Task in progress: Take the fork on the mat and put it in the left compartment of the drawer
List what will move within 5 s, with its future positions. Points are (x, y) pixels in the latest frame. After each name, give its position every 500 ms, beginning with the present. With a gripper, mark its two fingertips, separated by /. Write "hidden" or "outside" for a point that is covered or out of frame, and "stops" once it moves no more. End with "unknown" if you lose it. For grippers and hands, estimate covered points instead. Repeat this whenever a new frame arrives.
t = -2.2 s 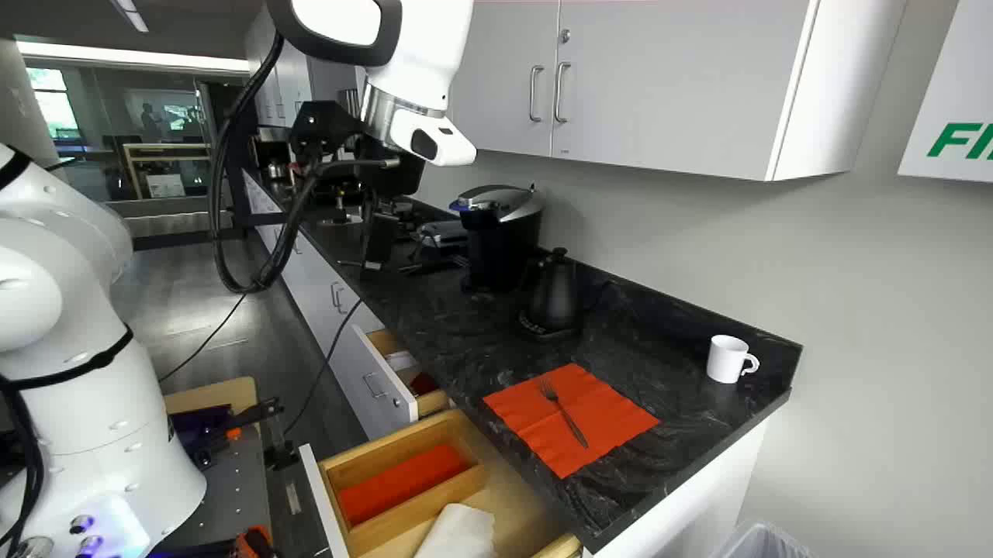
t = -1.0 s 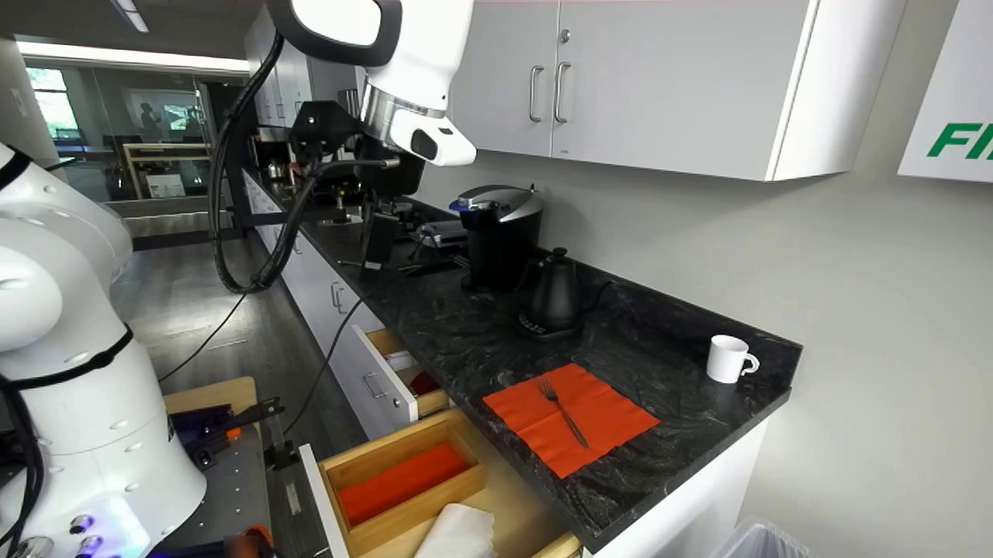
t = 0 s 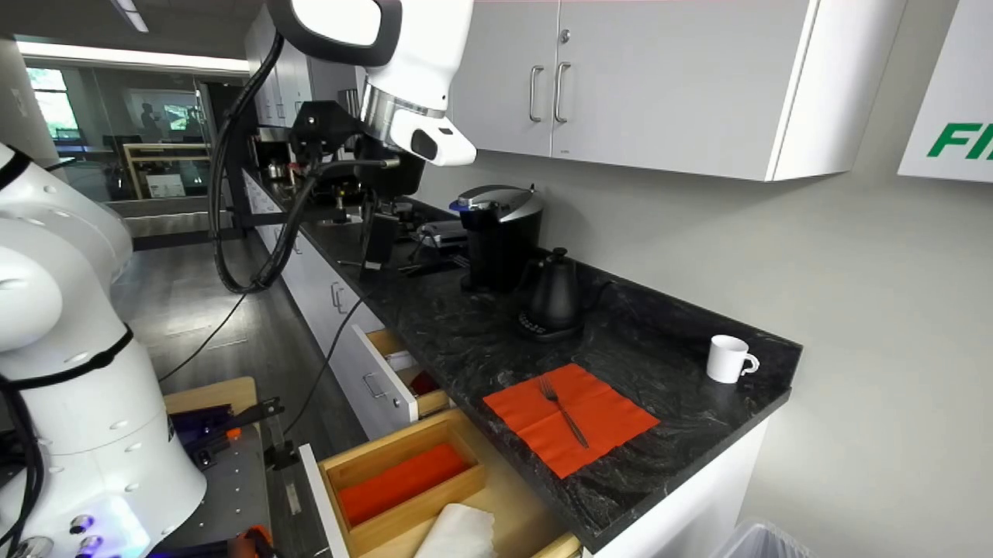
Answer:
gripper: (369, 282)/(368, 249) (369, 282)/(368, 249) (369, 282)/(368, 249) (369, 282)/(368, 249) (379, 281)/(375, 250) (416, 277)/(400, 250) (464, 226)/(446, 200) (492, 231)/(482, 201) (500, 242)/(506, 213) (490, 283)/(511, 256) (487, 288)/(510, 261)

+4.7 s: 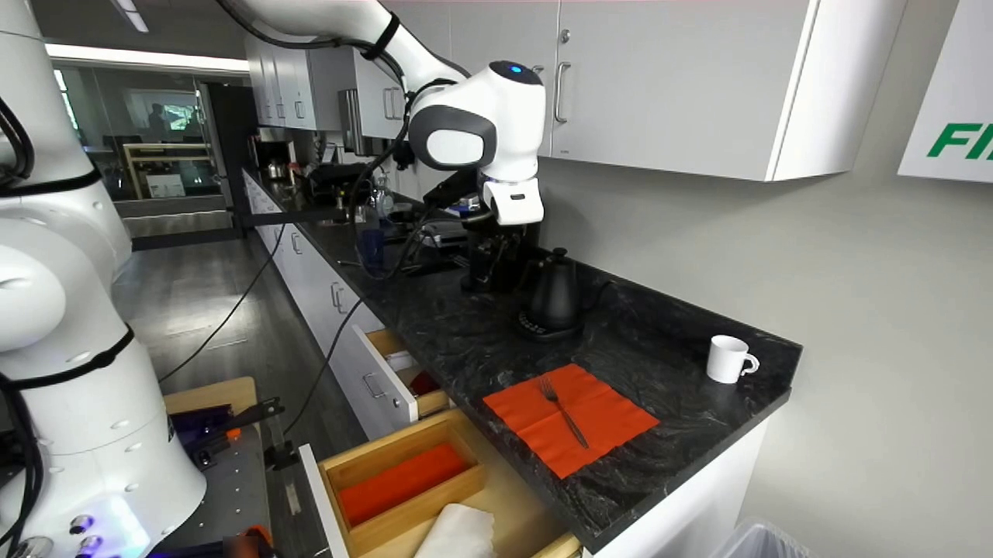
gripper: (487, 288)/(510, 261) (488, 292)/(511, 265) (532, 341)/(564, 318) (558, 356)/(599, 342) (555, 372)/(600, 368) (549, 384)/(593, 384) (545, 388)/(589, 390) (543, 390)/(588, 392) (537, 400)/(581, 404) (540, 408)/(584, 410) (543, 409)/(586, 406)

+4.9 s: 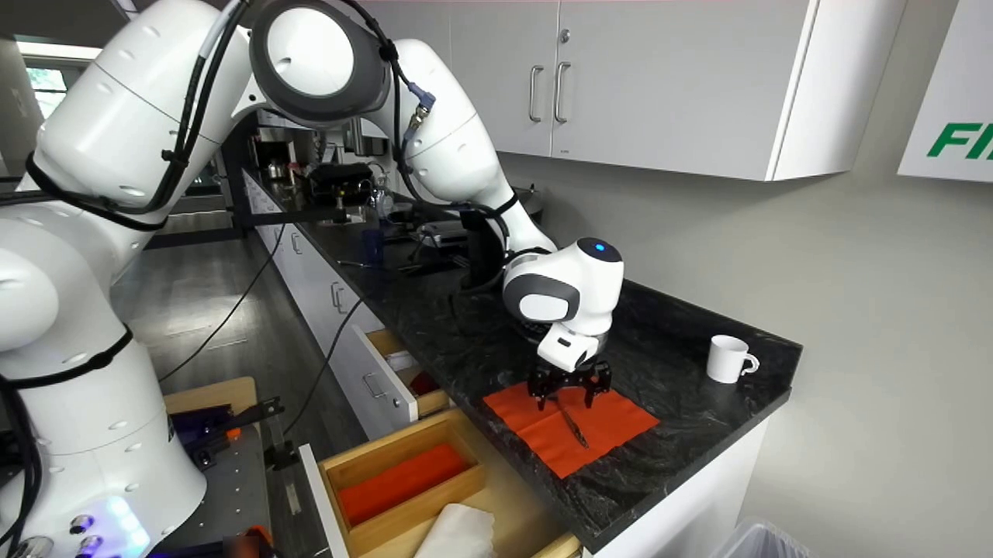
metal fork: (563, 412) (563, 412) (565, 414) (571, 395) (577, 376) (582, 358) (561, 350) (540, 343) (518, 341) (504, 348) (501, 343)
gripper: (544, 409)/(587, 406) (545, 411)/(584, 408) (555, 414)/(572, 412) (562, 414)/(566, 414) (577, 386)/(581, 386) (579, 358)/(582, 358) (568, 364)/(572, 364) (547, 341)/(550, 342) (520, 341)/(522, 342) (504, 348)/(506, 349) (503, 342)/(505, 343)

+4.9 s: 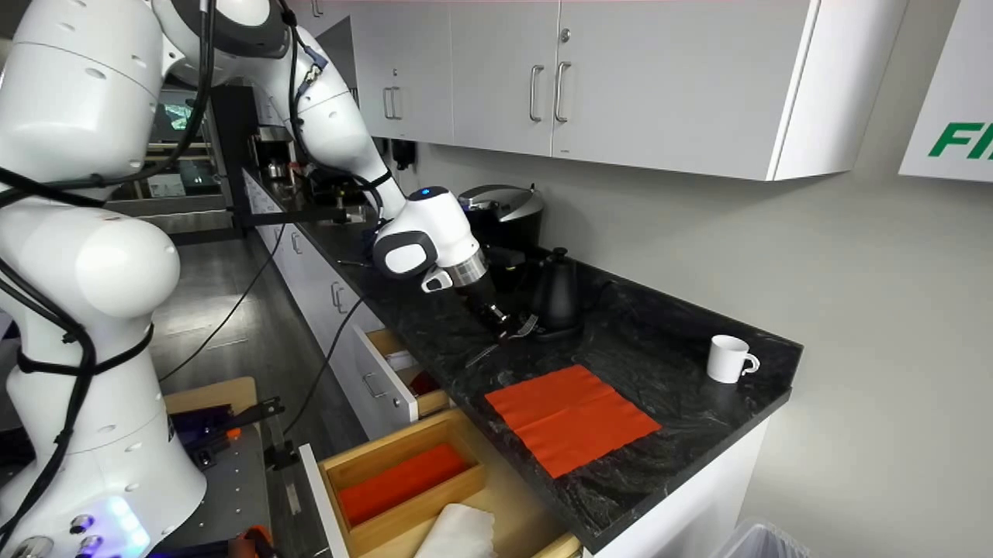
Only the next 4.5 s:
metal fork: (501, 343) (499, 345) (497, 348) (489, 355) (455, 377) (414, 397) (403, 403) (407, 419) (409, 442) (411, 465)
gripper: (502, 342)/(505, 343) (498, 348)/(500, 349) (498, 349)/(500, 350) (497, 350)/(499, 351) (460, 381)/(462, 382) (406, 398)/(407, 399) (402, 404)/(403, 405) (407, 411)/(408, 413) (409, 412)/(411, 415) (402, 407)/(409, 419)

